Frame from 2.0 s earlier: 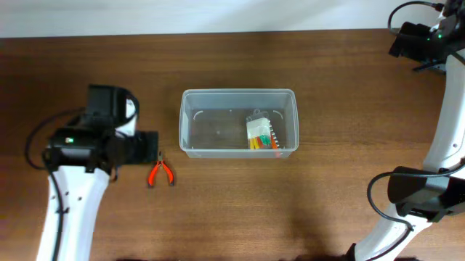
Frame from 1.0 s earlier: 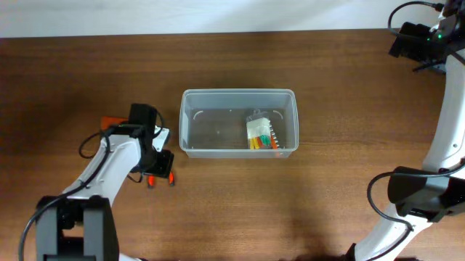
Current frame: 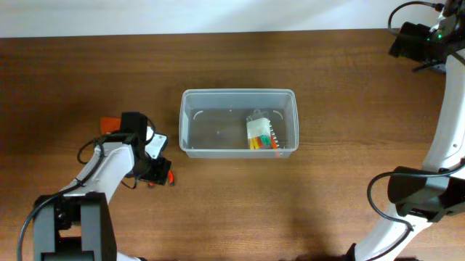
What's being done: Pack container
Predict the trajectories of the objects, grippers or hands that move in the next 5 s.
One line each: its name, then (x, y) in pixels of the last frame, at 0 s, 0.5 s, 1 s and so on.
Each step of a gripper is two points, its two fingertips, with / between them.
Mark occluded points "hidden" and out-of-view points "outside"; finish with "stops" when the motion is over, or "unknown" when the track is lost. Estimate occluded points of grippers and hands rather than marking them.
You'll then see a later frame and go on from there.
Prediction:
red-handled pliers: (161, 171) (161, 171) (161, 165) (158, 154) (154, 137) (181, 118) (214, 111) (224, 115) (224, 130) (222, 134) (220, 136)
robot's left gripper: (144, 173)/(166, 178) (149, 176)/(164, 179) (155, 177)/(158, 177) (153, 180)/(155, 180) (144, 141)/(146, 142) (166, 114)/(169, 115) (214, 108)/(216, 109) (218, 113)/(220, 115) (216, 131)/(218, 132) (212, 130)/(223, 136) (192, 105)/(208, 112)

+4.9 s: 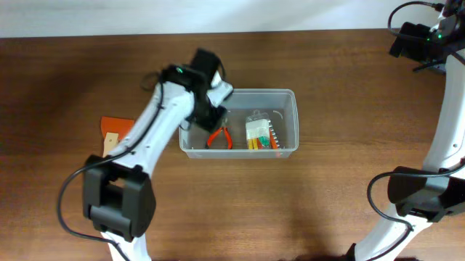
orange scraper with wooden handle: (114, 139) (114, 139) (114, 139) (114, 139) (114, 139) (114, 139) (117, 138) (118, 138) (117, 124) (114, 100) (172, 72)
robot's left gripper: (204, 117)/(217, 123) (122, 98)/(144, 101) (105, 124)/(126, 123) (89, 161)/(113, 156) (90, 157)/(113, 155) (107, 154)/(128, 154) (109, 152)/(126, 152) (115, 152)/(121, 152) (112, 150)/(118, 150) (99, 107)/(105, 108) (162, 76)/(169, 79)

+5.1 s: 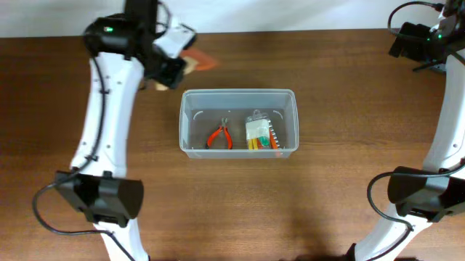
orange scraper with wooden handle: (187, 66) (245, 88) (246, 107) (243, 118) (240, 122) (237, 126) stops
robot's left gripper: (178, 73)/(184, 76) (231, 92)/(236, 97) (234, 112)/(238, 117) (227, 127)/(231, 132) (219, 116)/(235, 136) (142, 65)/(176, 73) (69, 84)/(108, 76) (69, 85)/(108, 77) (75, 95)/(114, 86) (53, 95)/(103, 88) (104, 160)/(144, 155)
robot's right gripper: (397, 48)/(437, 64) (397, 48)/(437, 64) (397, 48)/(437, 64) (397, 48)/(437, 64) (397, 48)/(437, 64) (397, 48)/(437, 64) (397, 48)/(437, 64) (397, 48)/(437, 64) (370, 61)/(409, 72) (382, 81)/(433, 88) (357, 135)/(401, 144)

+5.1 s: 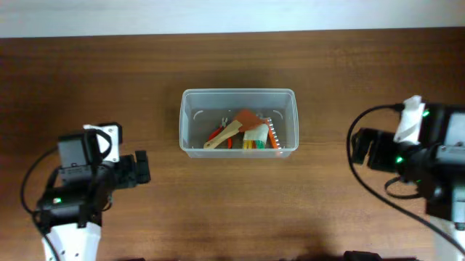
robot's left gripper: (107, 164)/(146, 159) (110, 161)/(146, 156) (110, 161)/(147, 156) (110, 161)/(147, 156) (110, 161)/(147, 156) (100, 160)/(139, 155) (84, 176)/(132, 171) (116, 169)/(156, 170) (122, 170)/(160, 171) (119, 168)/(158, 169) (119, 168)/(158, 169)
robot's right gripper: (351, 139)/(393, 147) (330, 150)/(365, 157) (330, 144)/(364, 151) stops

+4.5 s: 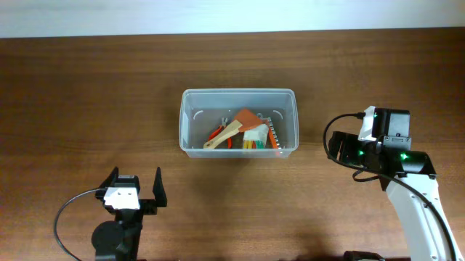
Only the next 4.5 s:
robot's right gripper: (330, 143)/(364, 150) (330, 143)/(364, 150) (333, 140)/(368, 146) (362, 143)/(408, 147) (347, 163)/(390, 163) (335, 162)/(374, 160) (330, 165)/(369, 160) stops

